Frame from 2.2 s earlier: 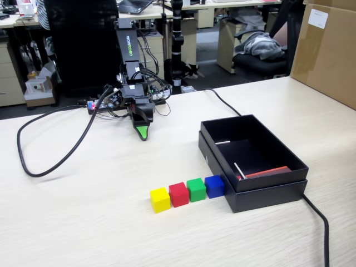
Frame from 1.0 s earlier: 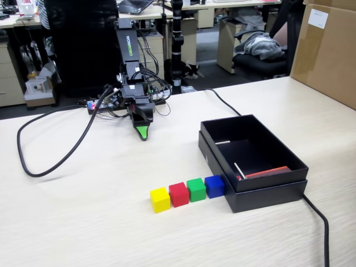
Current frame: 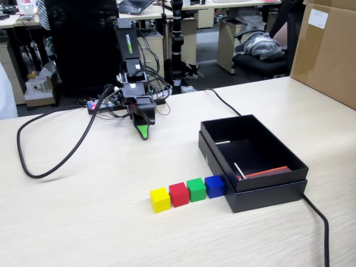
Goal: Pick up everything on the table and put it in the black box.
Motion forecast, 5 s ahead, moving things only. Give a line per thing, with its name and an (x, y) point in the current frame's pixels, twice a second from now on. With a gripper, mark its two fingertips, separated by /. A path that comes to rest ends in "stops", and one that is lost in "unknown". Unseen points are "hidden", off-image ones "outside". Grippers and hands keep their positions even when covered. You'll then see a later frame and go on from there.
yellow cube: (160, 200) (160, 200) (160, 200) (160, 200) (158, 187) (198, 167) (238, 148) stops
red cube: (179, 195) (179, 195) (179, 195) (179, 195) (179, 195) (179, 195) (179, 195) (179, 195) (179, 195) (177, 192) (183, 165)
black robot gripper: (145, 140)/(152, 125) (149, 158)/(155, 154) (153, 176)/(158, 182) (156, 194)/(161, 211) (157, 187)/(158, 201) (194, 168)/(200, 178) (232, 148)/(243, 155) (205, 160)/(222, 167) (172, 176)/(186, 188) (173, 184)/(182, 196) (180, 165)/(187, 176)

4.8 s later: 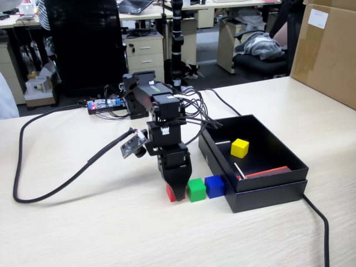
red cube: (176, 190) (194, 127) (221, 140) (229, 154) stops
green cube: (196, 190) (196, 190) (196, 190) (196, 190) (196, 190) (196, 190) (196, 190) (186, 148) (240, 123) (241, 132) (241, 139)
black robot gripper: (174, 189)/(179, 201) (190, 129)/(200, 138) (217, 140)/(227, 150) (222, 146)/(243, 147) (195, 150)/(211, 155) (187, 173)/(199, 184) (194, 187)/(204, 198) (185, 149)/(192, 160) (236, 122)/(248, 130) (222, 119)/(237, 118) (209, 127)/(225, 123)

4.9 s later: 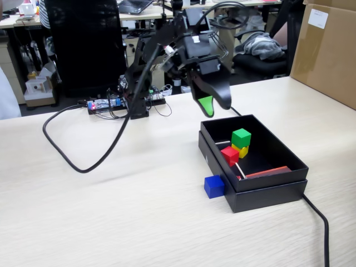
blue cube: (214, 186) (214, 186) (210, 177) (225, 112) (232, 127) (231, 142) (232, 144) stops
black robot gripper: (211, 117)/(228, 109) (201, 170)/(216, 181) (204, 177)/(211, 189) (218, 116)/(229, 122) (227, 129)/(238, 136) (225, 143)/(236, 152) (202, 136)/(211, 141) (174, 126)/(182, 124) (152, 119)/(158, 112) (151, 129)/(156, 118) (150, 139)/(154, 124)

